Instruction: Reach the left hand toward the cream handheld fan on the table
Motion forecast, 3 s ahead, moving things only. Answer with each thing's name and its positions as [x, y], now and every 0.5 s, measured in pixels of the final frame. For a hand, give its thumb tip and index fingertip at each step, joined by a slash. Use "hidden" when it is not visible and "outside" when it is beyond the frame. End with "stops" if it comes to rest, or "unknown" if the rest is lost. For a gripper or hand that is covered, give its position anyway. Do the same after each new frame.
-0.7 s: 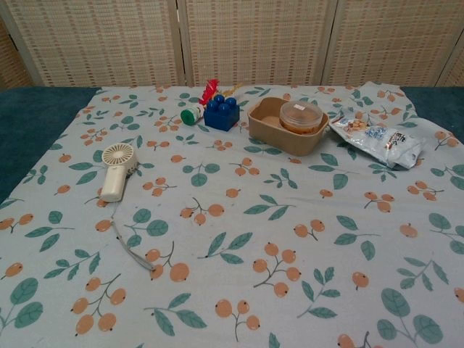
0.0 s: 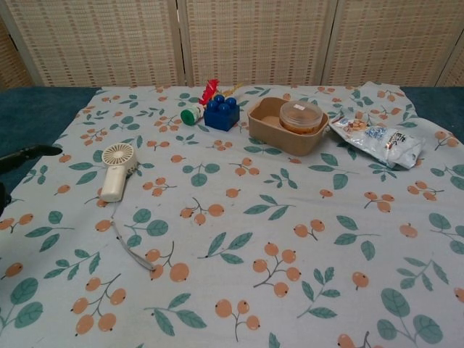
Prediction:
left robot hand: [9, 199]/[62, 151] [58, 188]/[106, 157] [75, 191]/[119, 166] [75, 191]/[117, 167] [75, 192]/[117, 167] [75, 194]/[117, 167] [72, 186]/[114, 162]

